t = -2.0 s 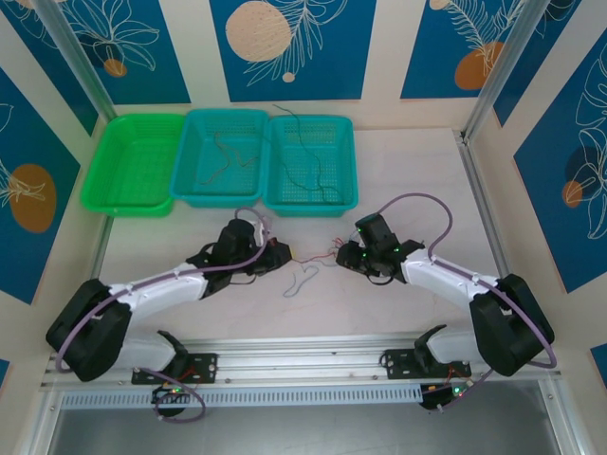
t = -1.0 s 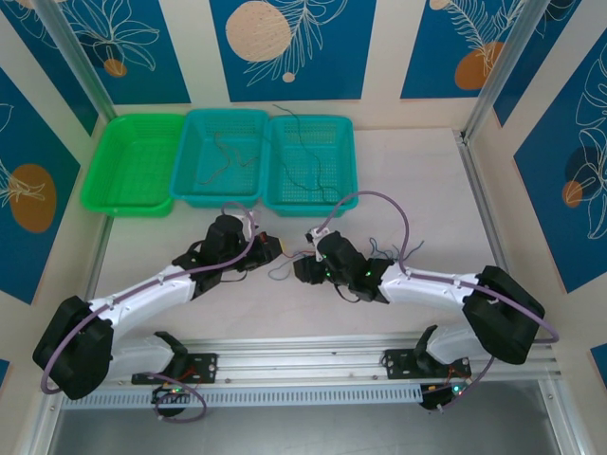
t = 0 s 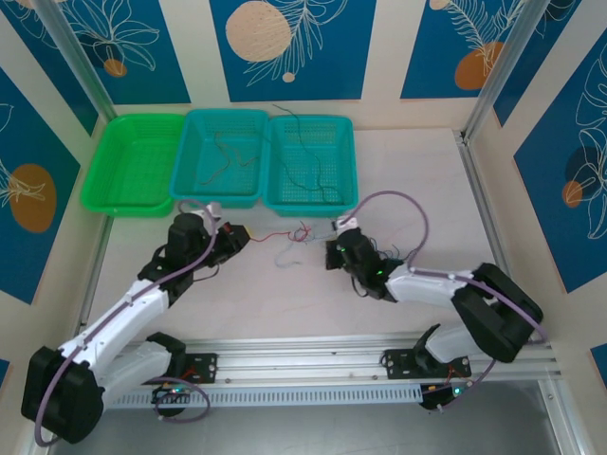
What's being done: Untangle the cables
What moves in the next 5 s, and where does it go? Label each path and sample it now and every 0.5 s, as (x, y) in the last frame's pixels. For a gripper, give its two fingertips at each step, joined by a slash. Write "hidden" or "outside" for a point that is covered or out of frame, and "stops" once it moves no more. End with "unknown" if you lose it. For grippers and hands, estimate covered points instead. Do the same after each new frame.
red cable: (287, 235) (267, 241) (271, 233) (244, 197) (228, 172) (230, 165) stops
blue cable: (301, 246) (387, 254) (370, 254) (366, 254) (352, 254) (325, 255) (310, 261) (303, 259) hidden (149, 167) (149, 181)
blue cable: (390, 253) (398, 250) (398, 272) (394, 274) (380, 275) (353, 277) stops
blue cable: (398, 252) (407, 237) (400, 265) (394, 270) (382, 273) (362, 274) stops
robot's left gripper: (251, 232)/(251, 232) (237, 239)/(237, 239) (236, 227)/(236, 227) (202, 138)/(202, 138) (190, 149)/(209, 137) (260, 202)/(280, 214) (300, 245)/(313, 260) (300, 239)/(300, 239) (200, 138)/(200, 138) (130, 124)/(130, 123) (129, 155)/(147, 132)
robot's right gripper: (331, 241)/(331, 241) (396, 249)/(396, 249) (382, 249)/(382, 249) (378, 248)/(378, 248) (363, 246)/(363, 246) (333, 243)/(333, 243) (314, 246)/(314, 246) (314, 244)/(319, 242) (318, 240)/(329, 237) (329, 238)/(339, 236) (331, 238)/(342, 236)

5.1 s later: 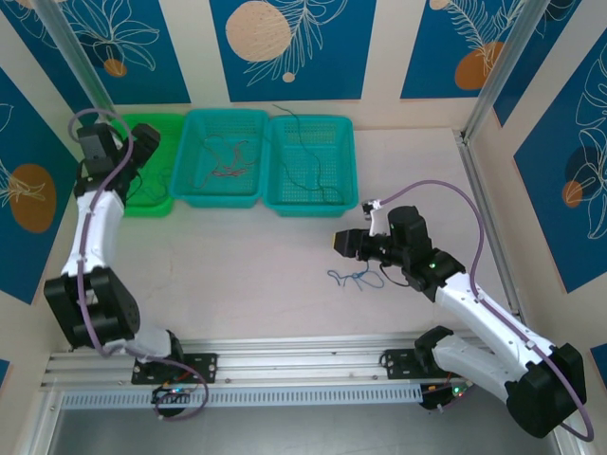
blue cable: (353, 277) (353, 277) (353, 277) (354, 273) (353, 268) (346, 265) (343, 260) (336, 254) (313, 248) (293, 248) (215, 210)
blue cable: (362, 274) (362, 274) (362, 274) (361, 269) (358, 264) (351, 261) (348, 256) (341, 247) (318, 240) (320, 237) (333, 229)
robot's left gripper: (137, 158)/(154, 134) (254, 205)/(276, 198) (326, 252)/(344, 270) (336, 269)/(341, 286) (339, 283)/(339, 283) (337, 285)/(337, 285) (336, 282)/(336, 282) (329, 272)/(329, 272) (305, 270)/(305, 270) (300, 272)/(300, 272) (239, 197)/(239, 197)
robot's right gripper: (333, 237)/(344, 236) (371, 234)/(382, 241) (375, 236)/(386, 244) (376, 237)/(387, 245) (375, 242)/(391, 255) (360, 259)/(375, 271) (361, 258)/(369, 264) (361, 251)/(377, 250) (324, 269)/(338, 247) (316, 242)/(316, 241) (345, 232)/(346, 232)

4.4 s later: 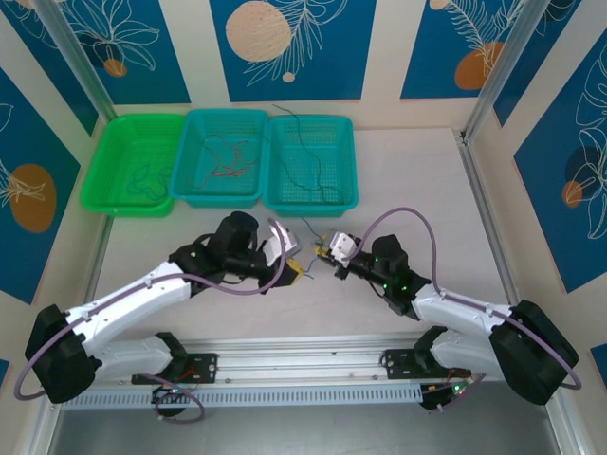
blue cable: (309, 256) (230, 218) (152, 180) (150, 182) stops
blue cable: (318, 239) (330, 231) (342, 223) (332, 216) (322, 208) (312, 201) (307, 197) (254, 186) (194, 175) (158, 172) (158, 173)
robot's left gripper: (302, 274)/(302, 274) (252, 215)/(252, 215) (160, 156)/(160, 156) (128, 154)/(151, 137) (267, 166)/(281, 196) (314, 192)/(322, 220) (308, 198)/(308, 198) (228, 148)/(228, 148) (137, 129)/(147, 127) (148, 151)/(182, 144) (176, 225)/(212, 227)
robot's right gripper: (316, 244)/(317, 241) (341, 233)/(341, 233) (344, 213)/(344, 213) (338, 207)/(338, 207) (334, 182)/(334, 182) (314, 184)/(314, 185) (317, 184)/(330, 194) (338, 180)/(359, 185) (345, 185)/(367, 192) (390, 191)/(419, 204) (393, 217)/(424, 224)

